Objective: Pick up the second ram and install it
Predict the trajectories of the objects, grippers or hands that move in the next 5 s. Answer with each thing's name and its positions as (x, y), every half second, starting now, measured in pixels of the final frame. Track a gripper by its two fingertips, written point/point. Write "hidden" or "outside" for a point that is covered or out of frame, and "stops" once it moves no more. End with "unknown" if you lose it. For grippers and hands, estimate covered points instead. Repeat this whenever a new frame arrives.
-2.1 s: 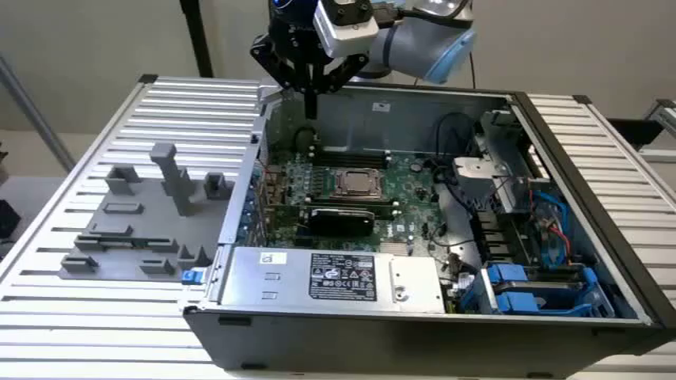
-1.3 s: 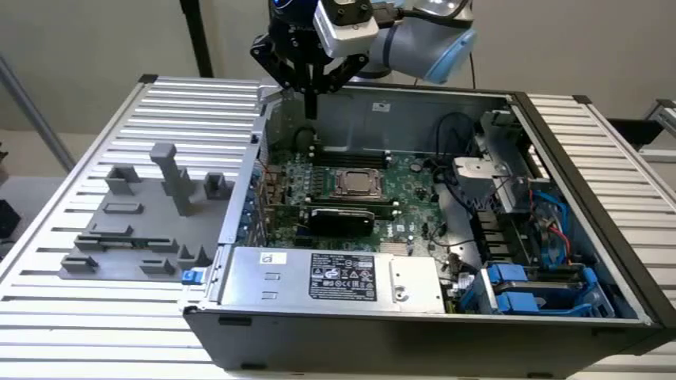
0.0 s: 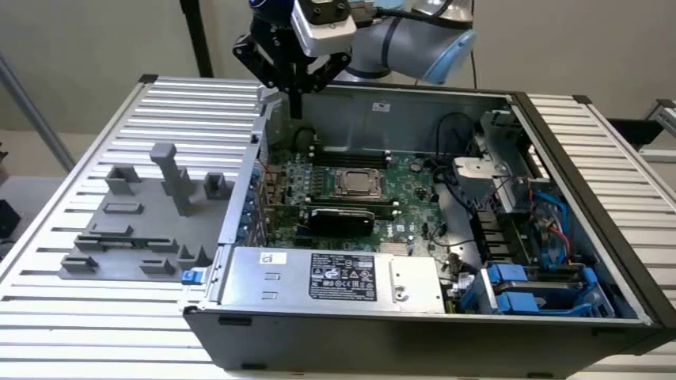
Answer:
gripper: (300, 116)/(300, 116) (281, 116)/(281, 116) (263, 117)/(263, 117) (244, 118)/(244, 118) (225, 119)/(225, 119) (206, 120)/(206, 120) (186, 122)/(186, 122) (166, 123)/(166, 123) (146, 125)/(146, 125) (128, 129)/(128, 129) (110, 132)/(110, 132)

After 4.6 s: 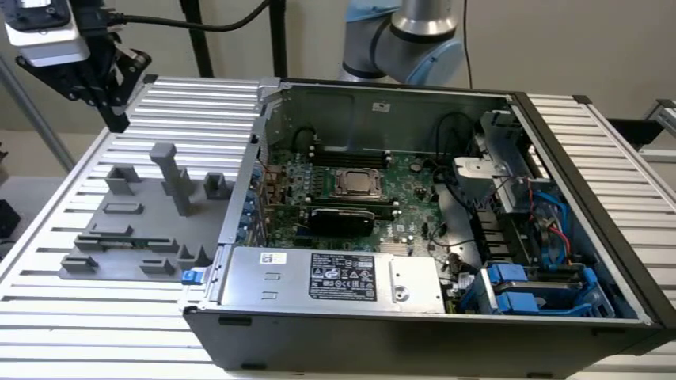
gripper: (124, 129)/(124, 129) (106, 133)/(106, 133) (90, 138)/(90, 138) (85, 142)/(85, 142) stops

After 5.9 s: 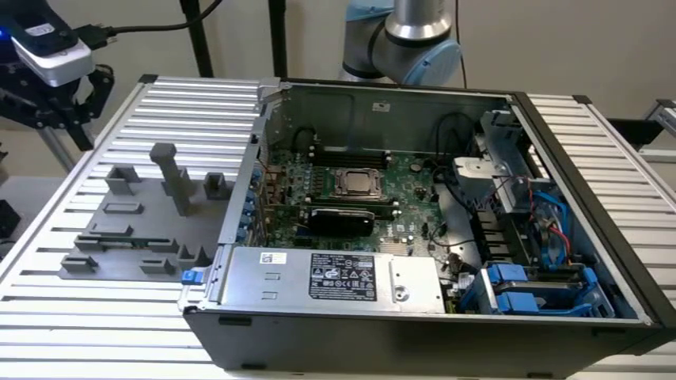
gripper: (89, 147)/(89, 147) (91, 150)/(91, 150) (92, 152)/(92, 152) (92, 154)/(92, 154) (93, 156)/(93, 156) (94, 158)/(94, 158) (95, 161)/(95, 161) (95, 163)/(95, 163) (97, 165)/(97, 165) (98, 167)/(98, 167) (99, 170)/(99, 170)

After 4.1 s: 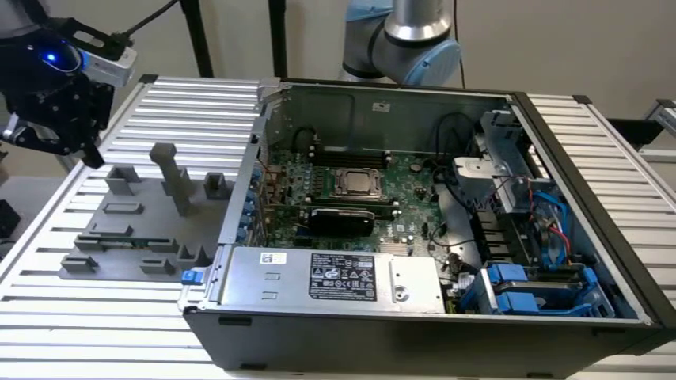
gripper: (97, 165)/(97, 165) (99, 168)/(99, 168) (100, 171)/(100, 171) (99, 174)/(99, 174) (99, 180)/(99, 180) (100, 184)/(100, 184) (102, 187)/(102, 187) (102, 193)/(102, 193) (103, 200)/(103, 200) (115, 178)/(84, 225) (118, 184)/(89, 232)

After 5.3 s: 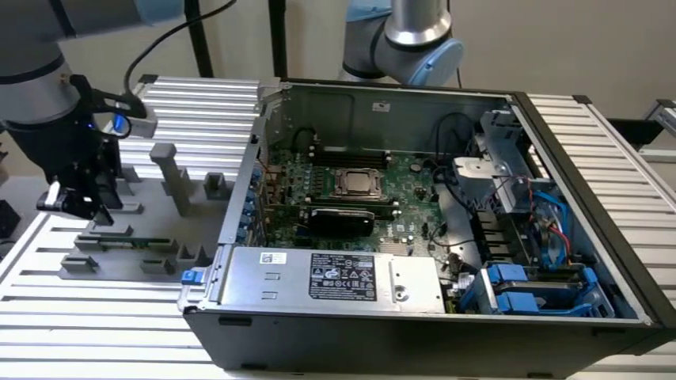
gripper: (122, 188)/(93, 236) (126, 193)/(98, 241) (128, 197)/(102, 245) (131, 201)/(105, 249) (133, 205)/(108, 252) (135, 209)/(110, 256) (137, 212)/(113, 259) stops

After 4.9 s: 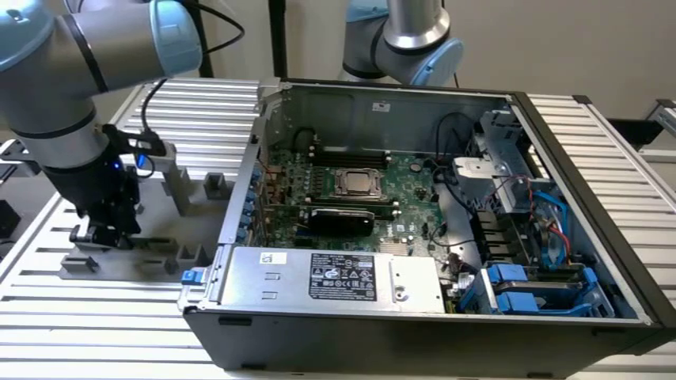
gripper: (139, 213)/(116, 261) (140, 214)/(116, 261) (132, 241)/(132, 241) (132, 242)/(132, 242) (132, 242)/(132, 242) (132, 242)/(132, 242) (132, 242)/(132, 242) (132, 242)/(132, 242) (132, 241)/(132, 241) (130, 239)/(130, 239) (128, 235)/(128, 235)

